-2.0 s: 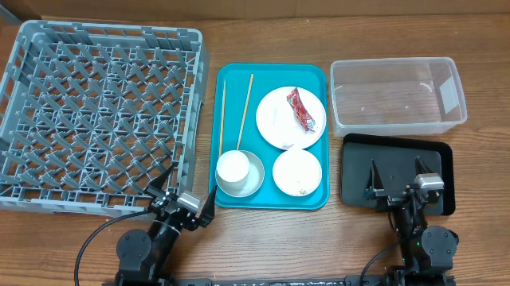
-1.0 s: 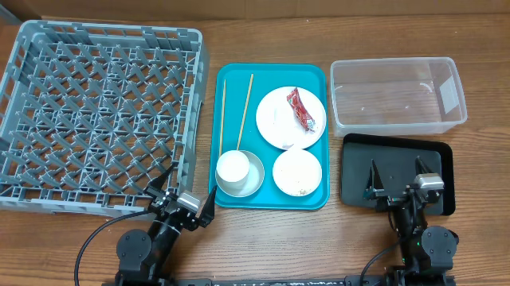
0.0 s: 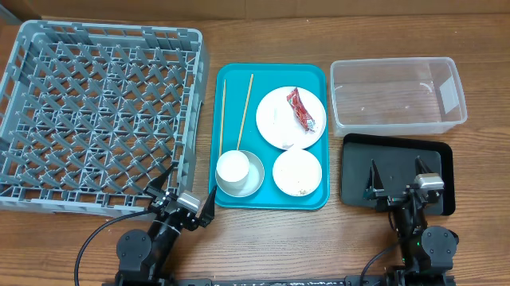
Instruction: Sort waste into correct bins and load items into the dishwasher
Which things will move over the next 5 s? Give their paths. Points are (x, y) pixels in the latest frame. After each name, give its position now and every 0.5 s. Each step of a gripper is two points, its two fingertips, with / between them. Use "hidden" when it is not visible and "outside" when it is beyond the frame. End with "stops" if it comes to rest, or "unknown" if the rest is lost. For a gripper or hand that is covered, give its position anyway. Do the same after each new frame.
white cup: (233, 168) (233, 168) (233, 168) (233, 168) (233, 168) (233, 168) (243, 163) (248, 152) (250, 139) (249, 134) (245, 133)
robot's left gripper: (176, 165)/(214, 186) (201, 170)/(233, 202) (183, 154)/(226, 192) (203, 108)/(237, 136) (162, 150)/(204, 145) (110, 166)/(160, 151) (109, 165)/(159, 150) (188, 128)/(225, 134) (243, 122)/(241, 129) (241, 126)/(236, 142) (240, 131)/(236, 144)
robot's right gripper: (373, 161)/(416, 158) (371, 160)/(409, 158) (370, 166)/(404, 159) (363, 123)/(398, 125) (257, 174)/(294, 167) (238, 176)/(255, 173) (259, 168)/(259, 168) (286, 119)/(287, 119) (273, 123)/(273, 123) (269, 117)/(269, 117) (266, 114)/(266, 114)

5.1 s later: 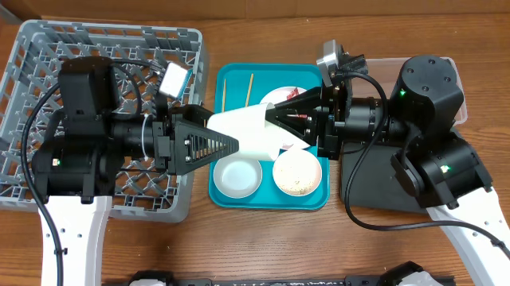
white cup: (245, 133) (246, 135) (247, 137) hidden hidden hidden hidden (139, 188) stops
crumpled white napkin: hidden hidden (282, 118) (282, 118) (282, 118) (282, 118) (282, 118) (282, 118) hidden hidden (288, 86)
robot's left gripper: (240, 130)/(236, 144) (239, 131)/(236, 143) (237, 130)/(235, 146) (186, 137)/(207, 133) (102, 179)/(131, 166) (112, 193)/(136, 179) (107, 185)/(145, 160) (130, 134)/(171, 131) (151, 157)/(197, 172) (151, 160)/(197, 177) (151, 160)/(197, 177)
robot's right gripper: (266, 115)/(266, 114) (265, 124)/(268, 108) (278, 109)/(294, 83) (295, 127)/(323, 129) (252, 178)/(287, 171) (250, 181)/(285, 174) (245, 171)/(280, 164) (251, 151)/(290, 143) (259, 119)/(285, 118) (279, 133)/(284, 133) (289, 104)/(289, 104)

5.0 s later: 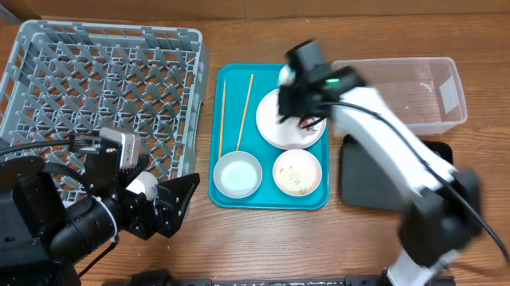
crumpled white napkin: (288, 86) (368, 106) hidden hidden (376, 110) stops
red wrapper: (301, 110) (301, 110) (301, 110) hidden hidden (360, 108) (363, 104) stops
small pinkish-white bowl: (297, 172) (297, 172) (297, 172) (297, 172) (297, 172) (297, 172) (297, 172) (297, 172) (300, 175) (306, 179) (307, 180)
white rice: (296, 176) (296, 176) (296, 176) (296, 176) (296, 176) (296, 176) (296, 176) (296, 176) (300, 179) (305, 182) (307, 183)
robot's right gripper: (289, 104)/(289, 104) (359, 96)/(375, 101) (294, 104)/(324, 103) (301, 124)/(311, 122) (308, 113)/(308, 113) (348, 91)/(367, 94) (299, 117)/(331, 115) (274, 173)/(288, 173) (268, 173)/(275, 175) (282, 176)/(282, 176) (276, 174)/(293, 175)

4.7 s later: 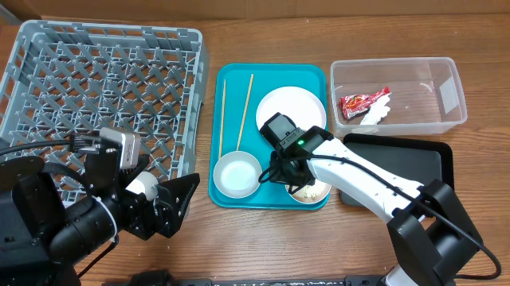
small pinkish-white bowl: (308, 180) (307, 179) (307, 179) (307, 177) (310, 171) (323, 162) (349, 161) (367, 166) (376, 157) (378, 150) (379, 149)
white rice: (307, 184) (306, 183) (306, 182) (307, 180) (310, 175) (323, 166) (353, 167) (373, 180) (377, 183) (382, 180) (384, 180)
robot's right gripper: (286, 176)/(286, 176) (278, 175)/(290, 175) (281, 178)/(291, 177) (285, 176)/(289, 176) (290, 175)/(290, 175) (293, 155)/(293, 155) (346, 142)/(346, 142) (355, 162)/(355, 162) (371, 151)/(371, 151) (378, 142)/(378, 142) (380, 142)/(380, 142)

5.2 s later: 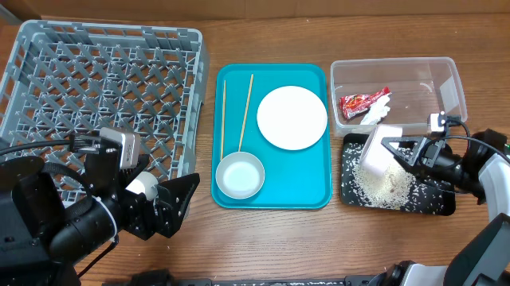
small pinkish-white bowl: (379, 150) (380, 156) (343, 173) (308, 168) (305, 178) (302, 171) stops
robot's right gripper: (382, 142)/(382, 142) (381, 148)/(381, 148) (333, 177)/(333, 177) (287, 173)/(287, 173) (279, 175)/(297, 170) (258, 171)/(274, 166) (260, 161)/(284, 153) (286, 147)/(331, 135) (344, 125)/(396, 114) (389, 149)/(437, 150) (390, 162)/(433, 167)

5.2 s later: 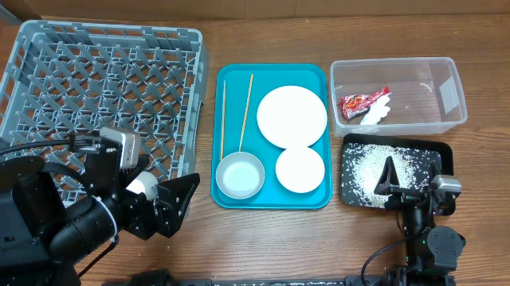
wooden chopstick: (245, 113) (245, 113) (245, 113) (245, 113) (245, 113) (244, 113) (242, 107) (221, 97) (182, 97) (183, 104) (185, 108)
robot's left gripper: (151, 160)/(197, 177) (151, 160)/(197, 177) (153, 158)/(198, 175) (163, 146)/(199, 143) (215, 118)/(243, 116) (232, 127)/(251, 128) (238, 130)/(238, 131) (224, 106)/(224, 106) (175, 108)/(175, 108) (183, 119)/(183, 119) (178, 120)/(190, 120)

